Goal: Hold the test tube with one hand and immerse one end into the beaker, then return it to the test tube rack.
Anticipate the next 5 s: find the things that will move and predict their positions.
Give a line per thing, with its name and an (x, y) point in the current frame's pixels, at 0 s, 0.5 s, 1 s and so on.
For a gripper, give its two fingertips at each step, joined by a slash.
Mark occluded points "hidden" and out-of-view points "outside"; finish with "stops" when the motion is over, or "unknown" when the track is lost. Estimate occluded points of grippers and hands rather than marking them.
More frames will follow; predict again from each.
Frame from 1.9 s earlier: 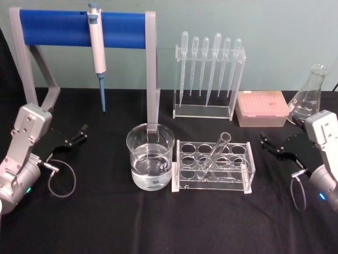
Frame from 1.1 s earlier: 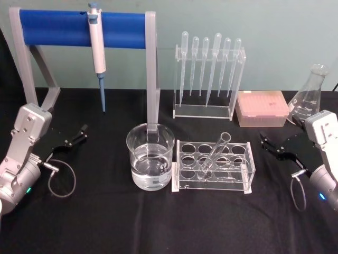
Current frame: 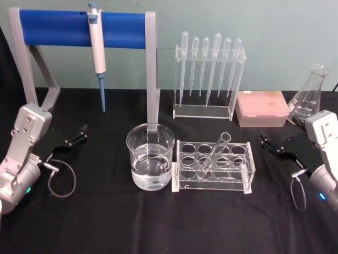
glass test tube: (214, 156) (214, 156) (214, 156) (214, 156) (214, 156) (214, 156) (214, 156) (214, 156) (215, 153) (219, 140) (223, 115)
robot's right gripper: (263, 136)/(293, 120) (263, 127)/(294, 110) (250, 157)/(274, 131) (231, 176)/(248, 147) (219, 171)/(236, 143) (204, 160)/(221, 134) (203, 159)/(220, 134) (207, 153)/(216, 139) (211, 149)/(215, 143) (213, 131)/(217, 125) (217, 105)/(221, 98)

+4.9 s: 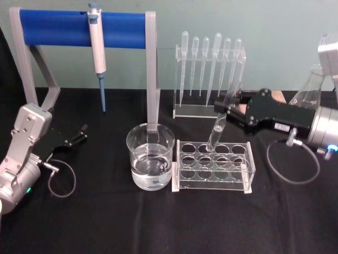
glass test tube: (223, 116) (222, 107) (221, 104) stops
robot's right gripper: (217, 109)/(221, 102) (216, 98)/(219, 92) (215, 96)/(218, 89) stops

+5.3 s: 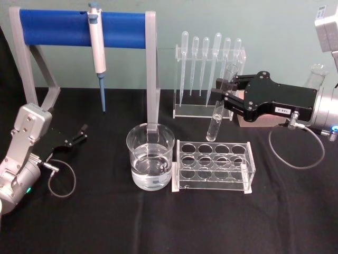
glass test tube: (221, 103) (221, 103) (221, 103) (221, 103) (221, 103) (221, 103) (216, 99) (198, 91) (167, 96) (157, 114) (153, 129)
robot's right gripper: (215, 96)/(218, 89) (215, 96)/(218, 89) (215, 96)/(218, 89) (215, 96)/(218, 89) (215, 96)/(218, 89) (215, 96)/(218, 89) (214, 96)/(218, 88) (190, 82)/(193, 74) (158, 89)/(161, 81) (148, 107)/(151, 100) (144, 124)/(147, 116)

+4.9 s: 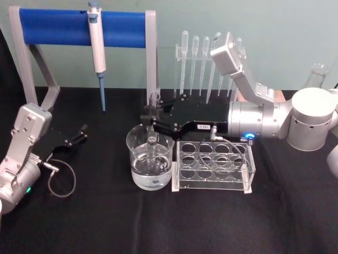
glass test tube: (153, 128) (154, 135) (155, 140) stops
robot's right gripper: (145, 121)/(147, 114) (145, 131)/(148, 124) (147, 136)/(150, 129) stops

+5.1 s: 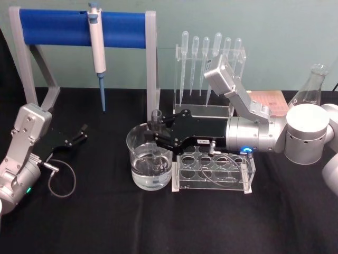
glass test tube: (157, 141) (157, 141) (157, 141) (157, 141) (157, 141) (157, 141) (157, 141) (157, 141) (157, 141) (156, 137) (156, 121)
robot's right gripper: (148, 136)/(151, 129) (148, 136)/(151, 129) (148, 136)/(151, 129) (148, 136)/(151, 129) (148, 136)/(151, 129) (148, 136)/(151, 129) (148, 137)/(151, 129) (148, 136)/(151, 129) (148, 136)/(151, 129) (147, 134)/(150, 127) (147, 116)/(150, 108)

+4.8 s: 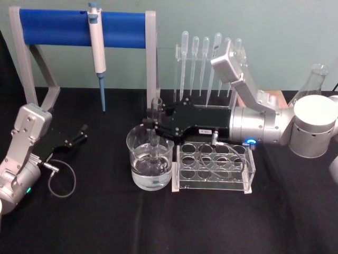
glass test tube: (155, 131) (157, 107) (168, 94) (197, 99) (219, 114) (218, 121) (216, 128) (215, 131) (213, 135) (210, 141) (209, 146)
robot's right gripper: (147, 125)/(150, 117) (148, 102)/(152, 94) (157, 85)/(161, 77) (191, 92)/(195, 83) (214, 108)/(218, 100) (214, 115)/(218, 107) (210, 122)/(214, 114) (208, 124)/(212, 117) (206, 128)/(210, 121) (203, 135)/(207, 128) (202, 139)/(206, 132)

